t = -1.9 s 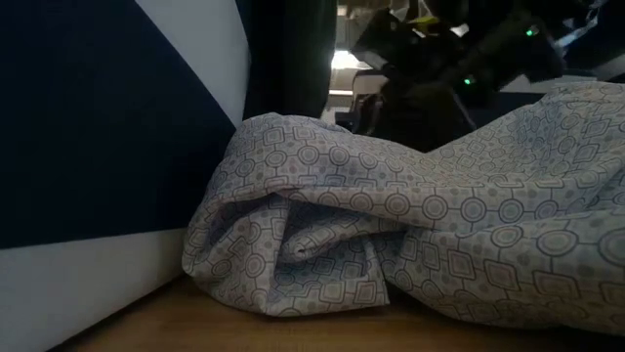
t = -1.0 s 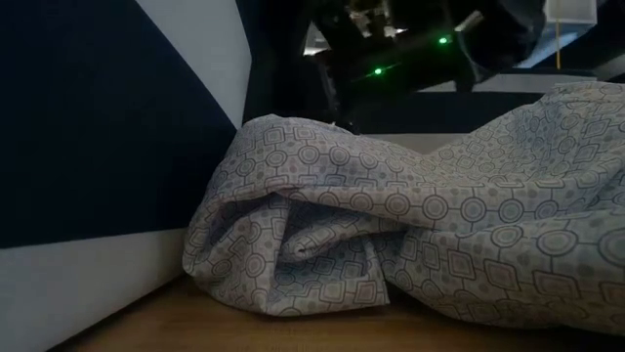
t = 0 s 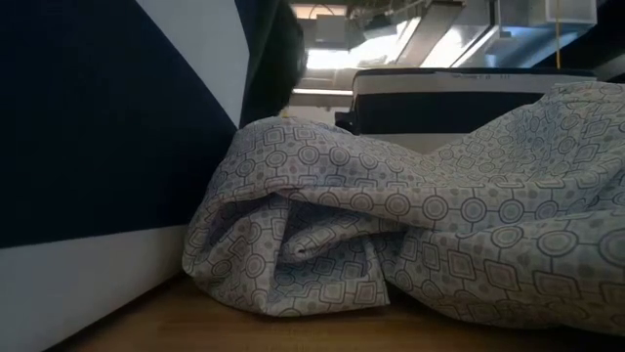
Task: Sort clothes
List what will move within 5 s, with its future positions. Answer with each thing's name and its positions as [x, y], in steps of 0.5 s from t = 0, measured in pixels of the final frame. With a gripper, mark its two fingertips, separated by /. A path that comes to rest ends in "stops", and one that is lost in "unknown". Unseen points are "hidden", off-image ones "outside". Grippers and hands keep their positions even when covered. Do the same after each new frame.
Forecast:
light patterned garment: [430, 213] [430, 213] [430, 213] [430, 213] [430, 213] [434, 214] [442, 216] [442, 216] [445, 217] [454, 219] [450, 217]
navy and white striped basket: [103, 145] [103, 145] [103, 146] [103, 148] [103, 148] [108, 148] [117, 149] [117, 149] [120, 149] [127, 142] [120, 148]
black robot gripper: outside outside outside outside outside outside [379, 178]/[420, 191] [389, 191]/[428, 202] stops

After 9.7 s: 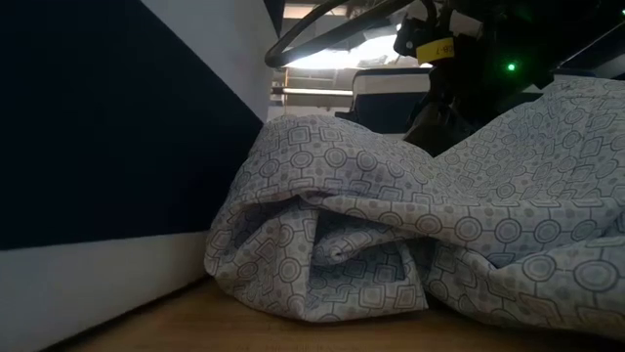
light patterned garment: [450, 217] [450, 217] [450, 217] [450, 217] [450, 217] [450, 217] [440, 215] stops

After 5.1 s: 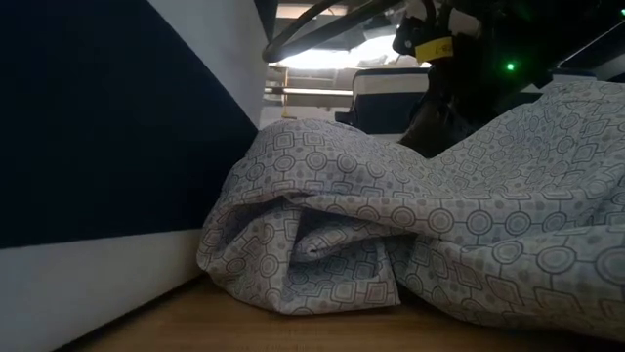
light patterned garment: [437, 216] [437, 216] [437, 216] [437, 216] [430, 213] [424, 209] [418, 196] [401, 167] [374, 119] [339, 86] [277, 56]
black robot gripper: [380, 189]/[419, 200] [373, 178]/[406, 187] [366, 167]/[394, 174] [359, 156]/[381, 161] [350, 181]/[374, 188] [348, 199]/[374, 208] [381, 189]/[396, 194] [389, 127]/[398, 128] [371, 41]/[379, 41] outside outside

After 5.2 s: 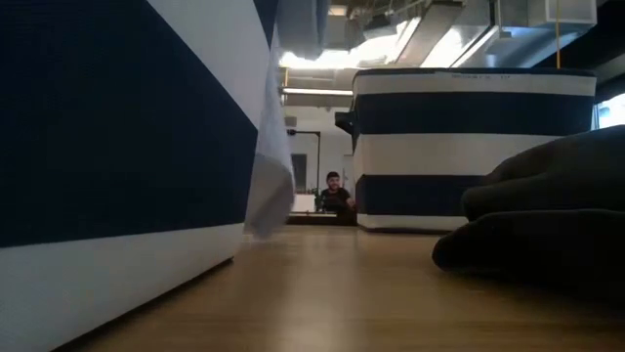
light patterned garment: [252, 44] [234, 68] [220, 89] [220, 92] [221, 93] [227, 94] [234, 87] [231, 77] [226, 86] [222, 94] [221, 88]
black robot gripper: outside outside outside outside outside outside outside outside outside [256, 107]/[262, 115] [257, 71]/[261, 78]

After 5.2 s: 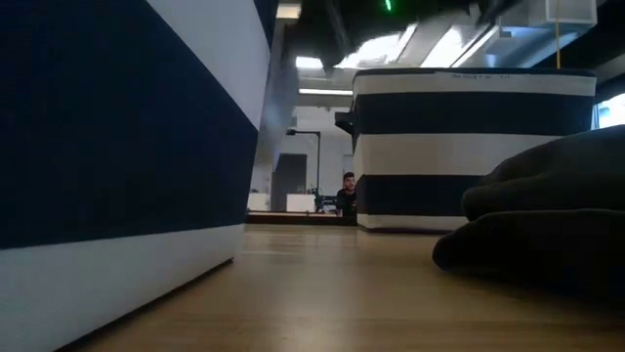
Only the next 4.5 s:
light patterned garment: [223, 78] [220, 24] hidden hidden hidden hidden hidden hidden hidden hidden

